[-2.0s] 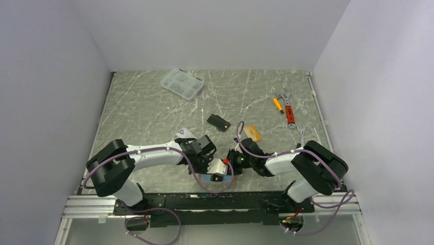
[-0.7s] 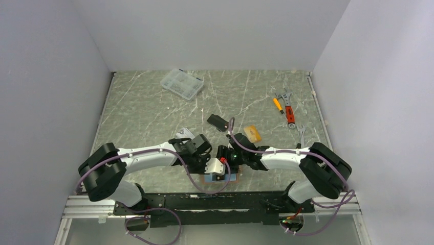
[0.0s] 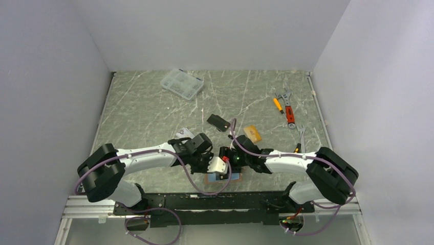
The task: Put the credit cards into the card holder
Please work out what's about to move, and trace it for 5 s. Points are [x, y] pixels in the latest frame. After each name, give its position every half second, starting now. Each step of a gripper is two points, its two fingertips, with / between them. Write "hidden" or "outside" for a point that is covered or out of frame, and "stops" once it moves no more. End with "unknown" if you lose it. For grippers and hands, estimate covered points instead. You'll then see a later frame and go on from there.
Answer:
brown card holder with blue sleeves: [224, 175] [225, 175] [226, 175] [227, 175] [230, 176] [231, 176] [232, 176] stops
robot's left gripper: [207, 171]/[207, 171] [211, 168]/[211, 168] [214, 169]/[214, 169] [213, 169]/[213, 169] [210, 170]/[210, 170] [210, 170]/[210, 170] [218, 179]/[218, 179] [213, 181]/[213, 181] [213, 178]/[213, 178] [213, 176]/[213, 176] [219, 177]/[219, 177]
robot's right gripper: [213, 170]/[223, 171] [216, 171]/[225, 172] [219, 169]/[229, 171] [218, 167]/[226, 169] [222, 168]/[232, 172] [227, 172]/[233, 174] [223, 172]/[231, 174] [227, 173]/[236, 176] [233, 174]/[238, 176] [237, 175]/[240, 176] [239, 176]/[239, 176]

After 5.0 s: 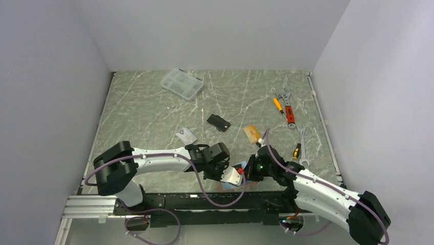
black credit card: hidden hidden hidden [233, 178] [233, 178] [231, 178] [228, 178] [223, 176] stops
robot's left gripper: [219, 177]/[219, 177] [218, 179]/[218, 179] [218, 179]/[218, 179] [218, 176]/[218, 176] [216, 175]/[216, 175] [213, 170]/[213, 170] [212, 177]/[212, 177] [211, 170]/[211, 170] [212, 173]/[212, 173] stops
robot's right gripper: [239, 176]/[240, 176] [239, 178]/[239, 178] [239, 179]/[239, 179] [236, 180]/[236, 180] [234, 177]/[242, 179] [232, 178]/[240, 180] [228, 179]/[233, 180] [226, 175]/[230, 176] [232, 178]/[232, 178] stops

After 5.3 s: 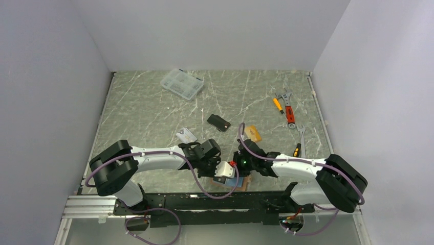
robot's left gripper: [212, 175]/[212, 175] [210, 166]/[210, 166] [228, 128]/[228, 133] [225, 116]/[234, 126] [226, 121]/[238, 128] [225, 124]/[237, 131] [226, 123]/[237, 132] [230, 122]/[239, 134] [234, 120]/[242, 133] [237, 122]/[244, 136] [242, 122]/[248, 137]
robot's right gripper: [228, 174]/[228, 174] [228, 163]/[232, 164] [253, 118]/[267, 126] [255, 121]/[269, 131] [257, 117]/[268, 128] [255, 121]/[266, 131] [247, 128]/[256, 135] [247, 135]/[254, 142] [251, 132]/[256, 138] stops

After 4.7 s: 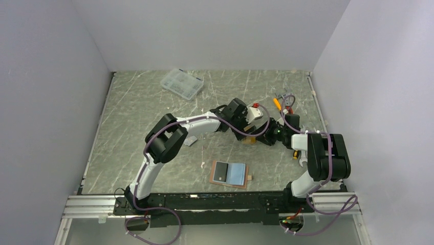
orange credit card: [250, 135] [251, 135] [250, 136] [251, 138] [250, 133] [238, 131] [234, 126] [231, 125] [233, 126] [238, 137] [249, 163]
robot's left gripper: [240, 122]/[246, 136] [243, 122]/[249, 137] [239, 121]/[246, 135] [237, 118]/[244, 133] [227, 111]/[236, 118] [230, 132]/[233, 132] [230, 126]/[231, 126] [230, 125]/[230, 125] [230, 125]/[230, 125] [226, 128]/[228, 129] [225, 158]/[226, 166]
robot's right gripper: [252, 133]/[256, 138] [253, 137]/[256, 139] [255, 140]/[256, 140] [259, 143]/[259, 143] [258, 137]/[258, 137] [243, 136]/[243, 136] [240, 132]/[240, 132] [236, 131]/[237, 132] [232, 124]/[233, 124] [241, 135]/[241, 135] [252, 166]/[252, 166]

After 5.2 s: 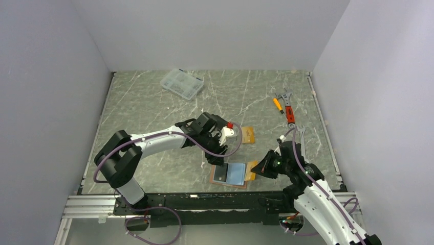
orange credit card: [251, 171] [250, 174] [249, 174] [248, 175] [247, 176] [245, 176] [240, 173] [234, 169] [231, 171] [231, 170] [232, 168]
robot's left gripper: [223, 159]/[224, 166] [221, 160]/[222, 166] [220, 161]/[221, 167] [220, 161]/[221, 166] [220, 161]/[221, 166] [220, 161]/[221, 165] [217, 158]/[218, 162] [217, 157]/[216, 164] [218, 167]/[214, 175] [218, 165]/[214, 172] [220, 170]/[216, 177]
robot's right gripper: [252, 170]/[252, 170] [251, 174]/[252, 174] [251, 174]/[251, 174] [249, 175]/[250, 175] [249, 175]/[249, 175] [247, 175]/[247, 175] [236, 176]/[236, 177] [232, 169]/[232, 169] [232, 170]/[232, 170] [231, 168]/[231, 168] [229, 166]/[230, 166]

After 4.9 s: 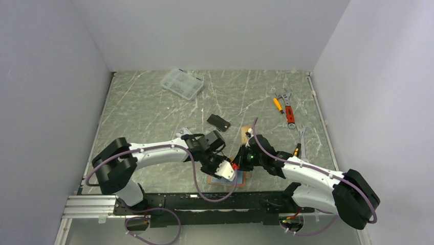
robot's left gripper: [221, 168]/[217, 175] [217, 171]/[213, 178] [214, 170]/[208, 179] [212, 171]/[206, 178] [214, 173]/[211, 178] [215, 174]/[212, 181] [220, 175]/[214, 185] [219, 176]/[214, 185] [219, 175]/[214, 185] [218, 171]/[215, 181] [215, 169]/[212, 177]

